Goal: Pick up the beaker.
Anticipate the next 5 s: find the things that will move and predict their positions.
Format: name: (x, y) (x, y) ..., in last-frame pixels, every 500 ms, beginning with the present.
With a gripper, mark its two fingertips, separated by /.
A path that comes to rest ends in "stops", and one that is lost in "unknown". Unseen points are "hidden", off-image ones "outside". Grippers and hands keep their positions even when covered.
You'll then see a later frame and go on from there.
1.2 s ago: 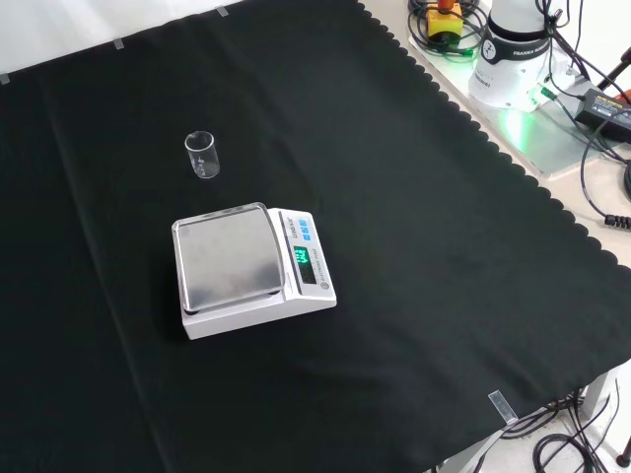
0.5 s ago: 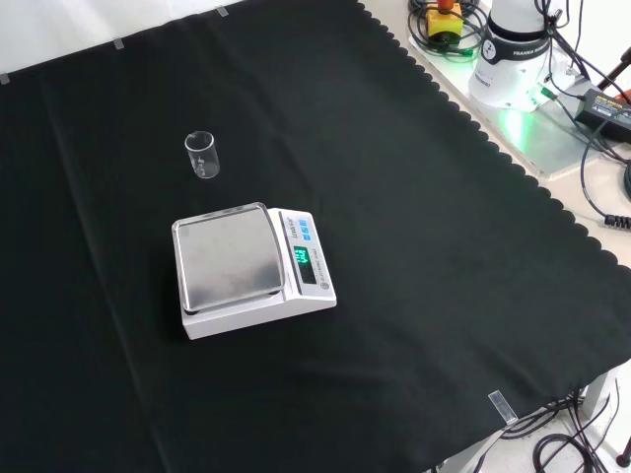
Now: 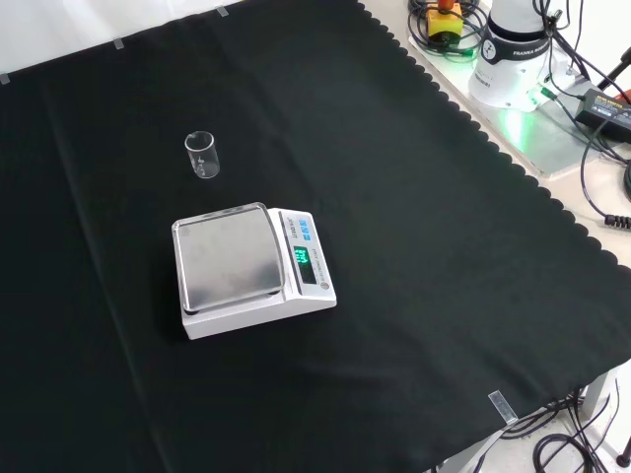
robot gripper: outside outside (197, 22)/(268, 31) (179, 52)/(246, 62) (166, 84)/(228, 94) (155, 121)/(214, 130) (157, 141)/(214, 149) (161, 155)/(215, 161) (163, 155)/(213, 161) (178, 156)/(213, 162) (180, 149)/(214, 154)

